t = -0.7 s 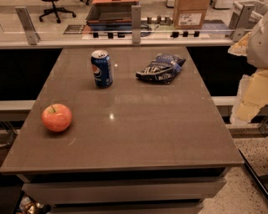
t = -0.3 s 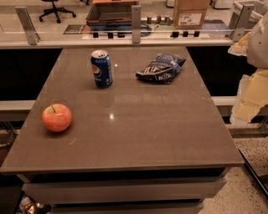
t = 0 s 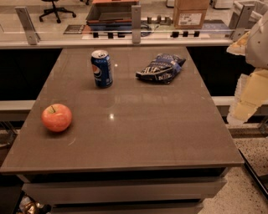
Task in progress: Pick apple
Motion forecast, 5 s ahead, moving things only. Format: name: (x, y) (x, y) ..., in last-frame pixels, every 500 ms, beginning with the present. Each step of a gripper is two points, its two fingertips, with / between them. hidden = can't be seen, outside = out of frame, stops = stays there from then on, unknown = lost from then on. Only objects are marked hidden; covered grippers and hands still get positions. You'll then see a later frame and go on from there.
robot gripper: (233, 122)/(228, 50) (209, 124)/(212, 53) (179, 125)/(188, 55) (148, 128)/(160, 58) (121, 132)/(131, 65) (108, 132)/(120, 69) (96, 132)/(109, 73) (90, 131)/(103, 76) (82, 132)/(95, 78) (75, 133)/(85, 80) (67, 137)/(75, 85)

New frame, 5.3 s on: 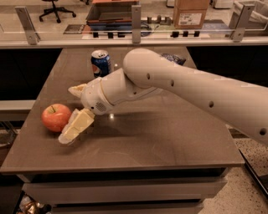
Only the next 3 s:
red apple: (57, 118) (56, 118) (55, 117) (55, 116) (54, 115) (48, 101) (38, 86)
robot gripper: (62, 140)/(70, 89) (55, 134)/(58, 102) (52, 131)/(53, 105) (51, 130)/(52, 103) (51, 128)/(51, 102) (48, 115)/(45, 87) (39, 102)/(35, 70)

